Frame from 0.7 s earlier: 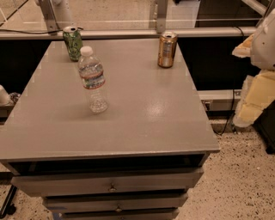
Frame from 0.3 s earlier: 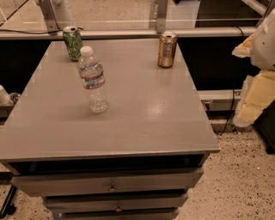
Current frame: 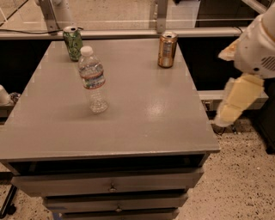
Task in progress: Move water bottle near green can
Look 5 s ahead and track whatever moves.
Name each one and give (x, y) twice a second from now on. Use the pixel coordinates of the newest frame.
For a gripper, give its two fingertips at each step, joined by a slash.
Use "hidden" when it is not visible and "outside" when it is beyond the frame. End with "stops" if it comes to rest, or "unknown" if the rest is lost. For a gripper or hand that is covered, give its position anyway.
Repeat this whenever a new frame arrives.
clear plastic water bottle: (93, 80) (93, 80) (93, 80) (93, 80) (93, 80) (93, 80) (91, 82) (88, 76) (95, 60) (103, 46) (108, 40)
robot gripper with yellow fingers: (220, 123)/(220, 56) (174, 123)/(183, 65) (141, 118)/(155, 67) (118, 112)/(135, 67) (101, 107)/(122, 67) (88, 106)/(105, 72) (79, 99)/(88, 82) (79, 92)/(86, 76) (88, 77)/(95, 60) (97, 64)/(103, 46) (101, 57)/(107, 41)

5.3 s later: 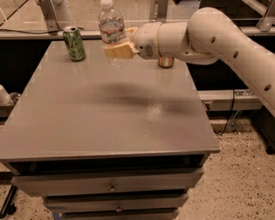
clear plastic water bottle: (113, 35) (113, 27) (108, 29) (101, 35) (93, 37) stops
robot gripper with yellow fingers: (105, 50)/(111, 35) (105, 41)/(110, 29) (100, 40)/(105, 30) (94, 45)/(98, 36) (85, 46)/(90, 38) (83, 46)/(88, 38) (83, 46)/(88, 38) (81, 51)/(90, 37) (77, 58)/(95, 39) (81, 57)/(101, 37) (91, 58)/(116, 36)

